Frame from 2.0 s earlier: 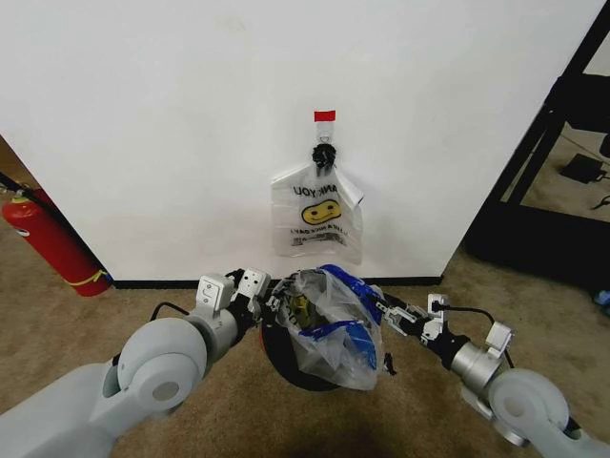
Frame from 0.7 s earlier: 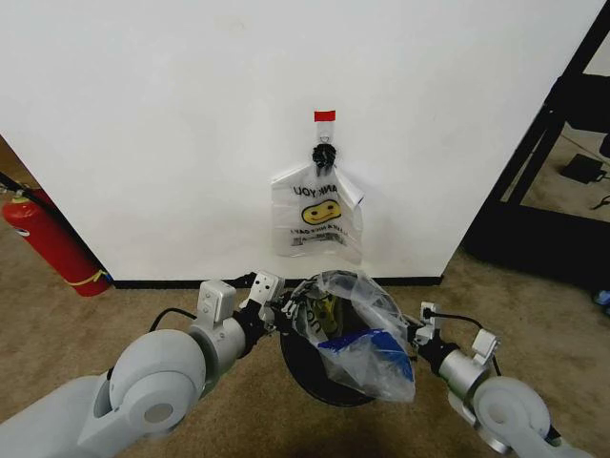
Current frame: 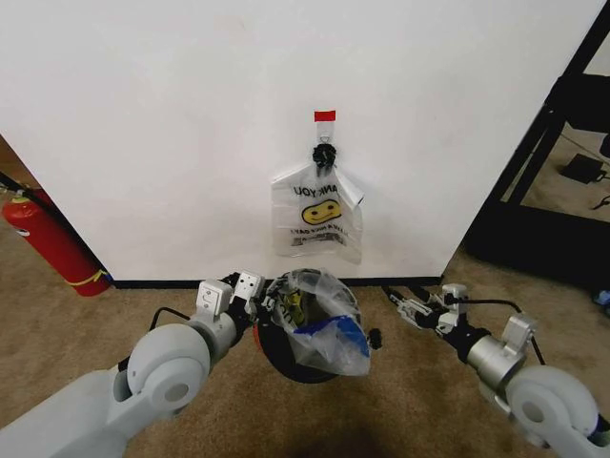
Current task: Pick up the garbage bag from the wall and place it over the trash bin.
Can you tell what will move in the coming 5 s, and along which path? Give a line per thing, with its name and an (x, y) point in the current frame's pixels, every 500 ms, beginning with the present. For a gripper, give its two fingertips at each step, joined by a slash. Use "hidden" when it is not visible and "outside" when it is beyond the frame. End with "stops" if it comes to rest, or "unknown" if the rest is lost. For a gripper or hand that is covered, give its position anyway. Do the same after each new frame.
clear plastic bag with blue handles: (322, 321) (343, 342) (349, 350) (364, 363) (372, 371) (370, 372) (370, 364) (372, 344) (375, 324) (363, 327) (362, 326)
red trash bin with black rim: (308, 326) (328, 345) (335, 353) (349, 364) (356, 370) (353, 366) (355, 357) (362, 338) (369, 320) (360, 323) (358, 323)
robot's left gripper: (274, 290)/(276, 291) (297, 304)/(299, 305) (306, 311)/(308, 312) (319, 321)/(320, 322) (320, 320)/(322, 321) (322, 320)/(324, 321) (306, 289)/(323, 300) (282, 265)/(320, 282) (281, 277)/(322, 286) (319, 313)/(361, 331) (355, 341)/(396, 367)
robot's right gripper: (406, 283)/(386, 287) (401, 279)/(374, 303) (404, 296)/(379, 318) (394, 315)/(376, 333) (384, 329)/(379, 334) (380, 331)/(380, 331) (378, 331)/(378, 331) (382, 327)/(382, 327) (405, 319)/(405, 319) (393, 333)/(393, 333) (394, 331)/(394, 331)

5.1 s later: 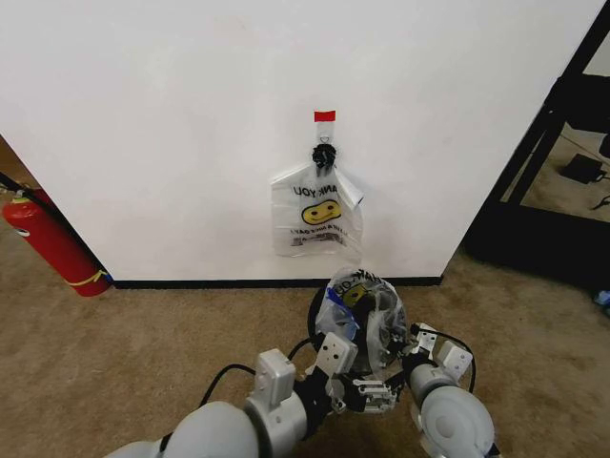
clear plastic bag with blue handles: (361, 326) (358, 326) (357, 326) (356, 327) (355, 325) (357, 322) (358, 320) (356, 318) (353, 319) (349, 324) (350, 325)
red trash bin with black rim: (357, 323) (355, 323) (354, 323) (354, 323) (355, 320) (359, 313) (363, 305) (362, 307) (361, 309) (354, 313) (355, 314)
robot's left gripper: (361, 343)/(400, 370) (344, 328)/(381, 350) (343, 329)/(378, 349) (333, 325)/(345, 331) (332, 320)/(332, 320) (323, 336)/(324, 336) (307, 334)/(307, 334) (300, 330)/(305, 332) (286, 320)/(313, 335) (287, 277)/(324, 306) (297, 295)/(315, 313)

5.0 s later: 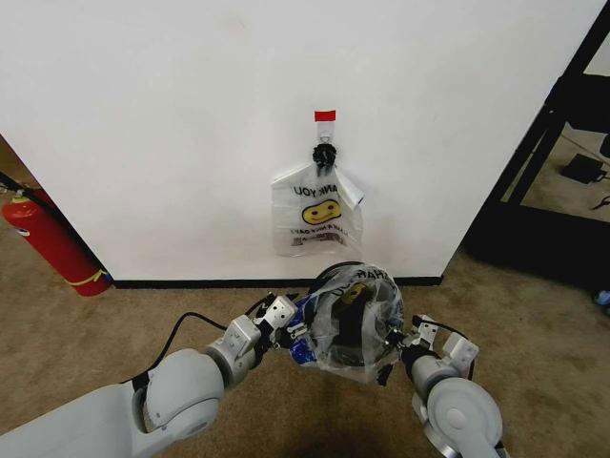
clear plastic bag with blue handles: (350, 325) (349, 325) (343, 322) (336, 317) (327, 317) (319, 320) (324, 318) (328, 315) stops
red trash bin with black rim: (355, 314) (354, 314) (349, 319) (341, 326) (332, 332) (327, 329) (332, 322) (336, 317) stops
robot's left gripper: (297, 295)/(315, 313) (301, 301)/(303, 303) (297, 281)/(297, 281) (293, 275)/(293, 275) (270, 279)/(271, 279) (253, 304)/(253, 304) (269, 326)/(269, 327) (258, 311)/(267, 315) (260, 271)/(288, 295) (310, 300)/(328, 343) (319, 318)/(329, 350)
robot's right gripper: (390, 323)/(390, 323) (389, 323)/(388, 323) (385, 325)/(385, 325) (376, 327)/(376, 327) (368, 335)/(368, 335) (364, 324)/(363, 324) (372, 315)/(371, 315) (373, 320)/(373, 320) (379, 320)/(379, 320) stops

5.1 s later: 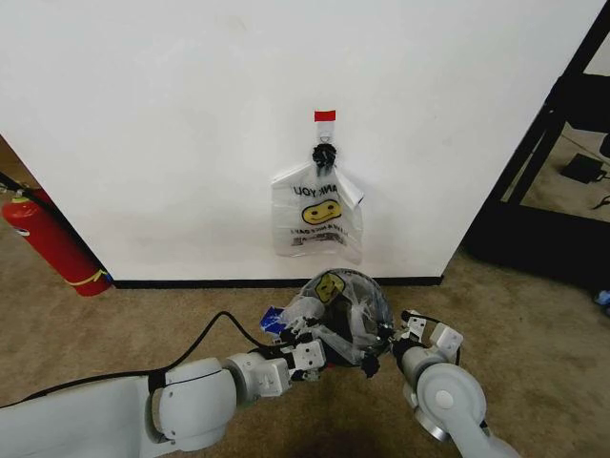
clear plastic bag with blue handles: (330, 316) (330, 316) (330, 317) (330, 315) (331, 317) (333, 320) (335, 320) (336, 320) (332, 322) (326, 327) (325, 329)
robot's left gripper: (320, 322)/(329, 354) (322, 323)/(332, 353) (327, 336)/(330, 344) (316, 340)/(316, 340) (318, 361)/(318, 361) (327, 363)/(327, 364) (325, 351)/(328, 356) (295, 342)/(308, 369) (279, 288)/(314, 312) (292, 287)/(322, 301) (296, 290)/(313, 299)

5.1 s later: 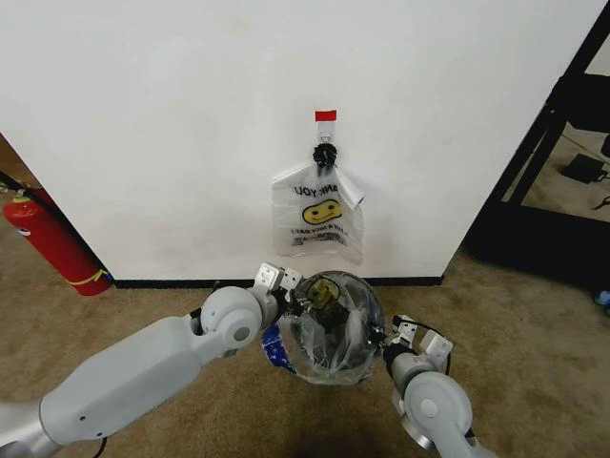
clear plastic bag with blue handles: (325, 329) (323, 331) (322, 333) (314, 325) (304, 309) (312, 306) (321, 309) (328, 312) (331, 314) (334, 317) (312, 312)
red trash bin with black rim: (333, 323) (330, 324) (327, 327) (317, 321) (307, 306) (315, 304) (324, 304) (331, 306) (335, 311) (338, 315) (315, 310)
robot's left gripper: (298, 293)/(311, 300) (302, 301)/(303, 301) (299, 303)/(300, 303) (293, 300)/(294, 300) (269, 275)/(270, 275) (291, 273)/(292, 274) (293, 271)/(294, 271) (296, 272)/(297, 273) (303, 274)/(303, 275) (303, 275)/(304, 275) (292, 281)/(293, 281)
robot's right gripper: (372, 324)/(372, 324) (369, 326)/(369, 325) (368, 324)/(361, 320) (379, 328)/(357, 317) (397, 328)/(366, 322) (358, 301)/(347, 303) (322, 306)/(322, 306) (322, 299)/(322, 299) (317, 300)/(317, 300) (316, 302)/(316, 302) (320, 299)/(314, 299)

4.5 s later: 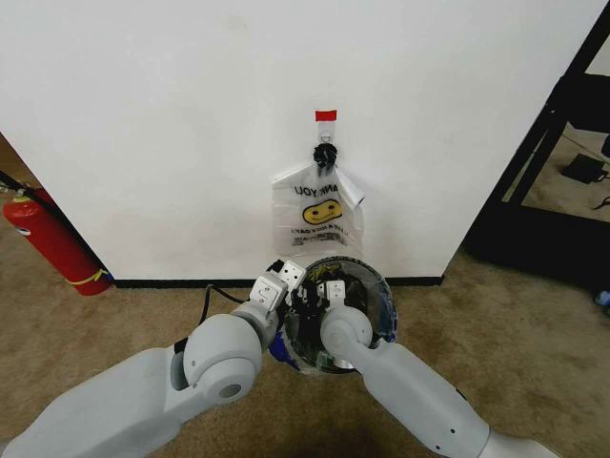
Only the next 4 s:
clear plastic bag with blue handles: (334, 317) (312, 312) (290, 307) (303, 327) (319, 336) (319, 341) stops
red trash bin with black rim: (338, 315) (315, 310) (293, 304) (303, 331) (319, 339) (319, 345) stops
robot's left gripper: (303, 275)/(304, 275) (292, 281)/(293, 281) (259, 286)/(260, 286) (266, 312)/(267, 312) (281, 319)/(282, 319) (274, 318)/(289, 318) (217, 260)/(251, 258) (153, 308)/(198, 307) (159, 305)/(206, 304)
robot's right gripper: (316, 302)/(316, 302) (320, 299)/(314, 299) (369, 273)/(342, 275) (469, 292)/(429, 279) (483, 311)/(442, 295) (478, 310)/(437, 294) (445, 317)/(406, 309) (442, 314)/(397, 314) (457, 318)/(409, 318)

